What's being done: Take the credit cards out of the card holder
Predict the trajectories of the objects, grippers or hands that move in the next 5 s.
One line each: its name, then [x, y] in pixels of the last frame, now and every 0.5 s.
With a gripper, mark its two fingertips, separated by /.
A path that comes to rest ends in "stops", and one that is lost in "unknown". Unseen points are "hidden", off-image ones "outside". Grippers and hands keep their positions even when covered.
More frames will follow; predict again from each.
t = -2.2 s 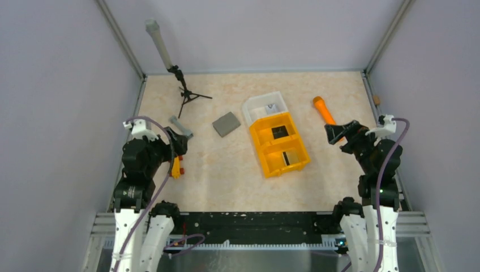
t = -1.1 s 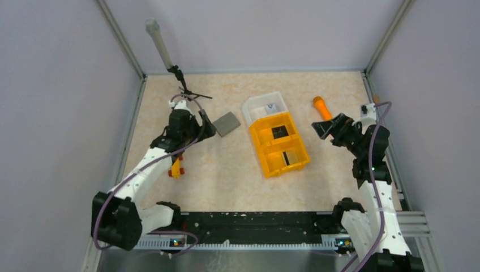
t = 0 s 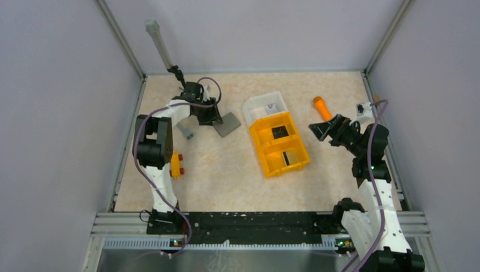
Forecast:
grey card holder: [226, 124] [222, 124] [225, 122] [231, 127] [235, 130] [238, 129] [236, 162] [228, 164] stops
robot's left gripper: [214, 124]/[222, 122] [219, 122]/[219, 122] [220, 117]/[220, 117] [228, 124]/[228, 124] [233, 127]/[233, 127] [235, 127]/[235, 127] [242, 131]/[243, 132] [226, 134]/[241, 141] [204, 154]/[219, 150] [212, 181]/[216, 179] [213, 181]/[216, 179]
robot's right gripper: [310, 125]/[324, 128] [309, 126]/[322, 128] [280, 127]/[292, 126] [260, 130]/[270, 118] [255, 112]/[267, 121] [253, 112]/[262, 129] [238, 120]/[248, 139] [250, 129]/[261, 144] [247, 139]/[260, 137] [227, 146]/[234, 142] [222, 159]/[232, 153]

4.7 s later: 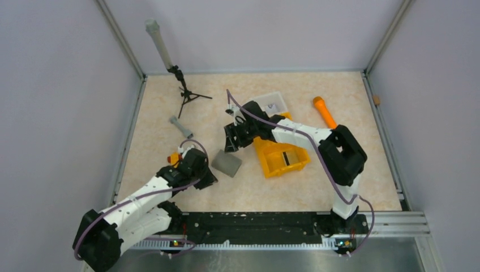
grey card holder: [227, 163] [227, 163] [225, 167] [223, 170] [225, 172] [226, 172] [226, 171] [226, 171] [226, 169] [228, 169] [224, 178]
robot's left gripper: [213, 182]/[216, 180] [215, 179]/[218, 177] [218, 177]/[221, 175] [217, 177]/[219, 175] [209, 181]/[215, 178] [208, 182]/[218, 176] [211, 179]/[222, 173] [214, 179]/[224, 173] [220, 176]/[223, 174] [220, 165]/[222, 164] [222, 156]/[222, 156]
robot's right gripper: [225, 152]/[233, 147] [219, 163]/[229, 157] [221, 163]/[225, 161] [220, 165]/[222, 165] [219, 171]/[223, 169] [222, 164]/[231, 159] [230, 172]/[241, 167] [227, 175]/[235, 174] [230, 176]/[235, 176] [230, 157]/[244, 155] [239, 158]/[252, 158]

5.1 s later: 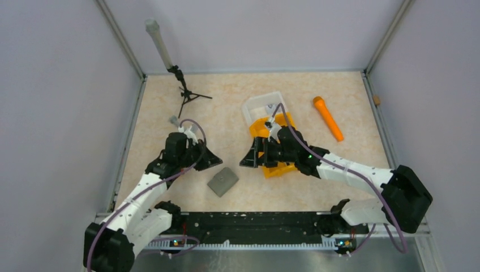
grey card holder: [223, 181] [223, 181] [223, 181] [222, 182] [221, 180] [221, 178] [223, 178] [228, 177] [229, 175] [229, 166] [237, 156]
robot's left gripper: [221, 161]/[221, 161] [206, 167]/[219, 162] [201, 173]/[214, 167] [206, 180]/[217, 174] [206, 179]/[217, 173] [207, 178]/[216, 173] [214, 180]/[218, 177] [222, 178]/[223, 177] [222, 176]/[223, 175] [217, 170]/[226, 164] [218, 158]/[226, 154]
robot's right gripper: [240, 164]/[254, 163] [234, 178]/[249, 178] [229, 177]/[244, 182] [225, 182]/[237, 188] [219, 166]/[230, 170] [224, 170]/[236, 172] [225, 181]/[235, 182] [228, 180]/[236, 182] [230, 178]/[232, 179] [230, 167]/[231, 168] [240, 162]/[241, 161]

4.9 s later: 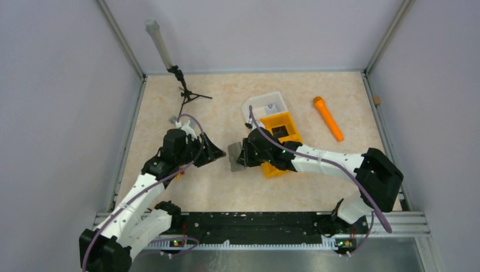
grey card holder: [237, 156] [238, 155] [237, 155] [238, 156] [239, 156] [243, 156] [244, 150] [243, 147] [240, 148] [238, 151] [226, 174]
robot's left gripper: [217, 158]/[225, 154] [222, 159]/[231, 156] [225, 159]/[233, 156] [230, 159]/[233, 157] [233, 159]/[233, 159] [226, 162]/[226, 162] [214, 159]/[225, 154] [213, 149]/[226, 145] [223, 149]/[229, 146] [224, 150]/[224, 150] [225, 169]/[225, 169]
robot's right gripper: [238, 161]/[240, 161] [239, 160]/[241, 159] [238, 161]/[240, 161] [238, 161]/[239, 161] [239, 161]/[241, 161] [246, 161]/[247, 160] [248, 154]/[250, 154] [247, 152]/[248, 153] [244, 152]/[245, 152] [242, 153]/[243, 154] [232, 171]/[242, 170]

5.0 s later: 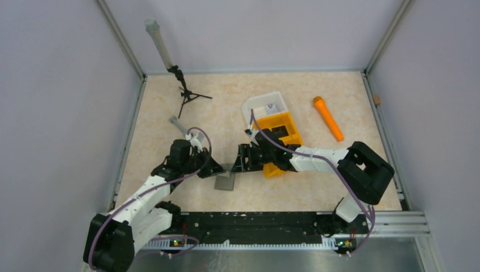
grey card holder: [225, 177] [226, 176] [229, 173] [230, 174] [229, 174] [224, 173] [224, 173] [228, 174] [230, 174] [231, 174] [234, 174]
robot's left gripper: [225, 170]/[225, 170] [222, 164]/[222, 164] [225, 159]/[225, 159] [225, 160]/[225, 160] [210, 161]/[210, 161] [201, 163]/[201, 163] [205, 170]/[205, 170] [208, 171]/[208, 171] [210, 171]/[210, 171] [207, 172]/[214, 172] [201, 163]/[217, 161]
robot's right gripper: [232, 171]/[241, 170] [236, 172]/[247, 170] [237, 170]/[247, 168] [233, 170]/[240, 168] [221, 165]/[228, 163] [232, 169]/[240, 166] [230, 177]/[240, 175] [230, 177]/[241, 175] [230, 176]/[241, 175] [224, 178]/[234, 178] [221, 175]/[227, 174]

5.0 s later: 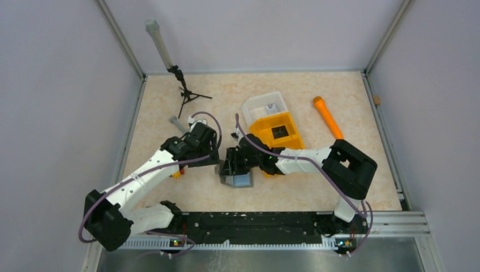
robot's left gripper: [201, 163]/[217, 161] [209, 164]/[220, 162] [217, 165]/[227, 164] [218, 168]/[227, 167] [212, 162]/[221, 160] [222, 160]/[222, 160] [224, 169]/[224, 169] [222, 173]/[222, 173] stops
robot's right gripper: [220, 175]/[226, 174] [217, 181]/[225, 179] [221, 182]/[225, 181] [220, 186]/[228, 183] [215, 187]/[226, 183] [214, 189]/[226, 183] [214, 189]/[225, 183] [217, 179]/[231, 173] [230, 178]/[245, 174] [230, 180]/[245, 176] [224, 180]/[238, 176]

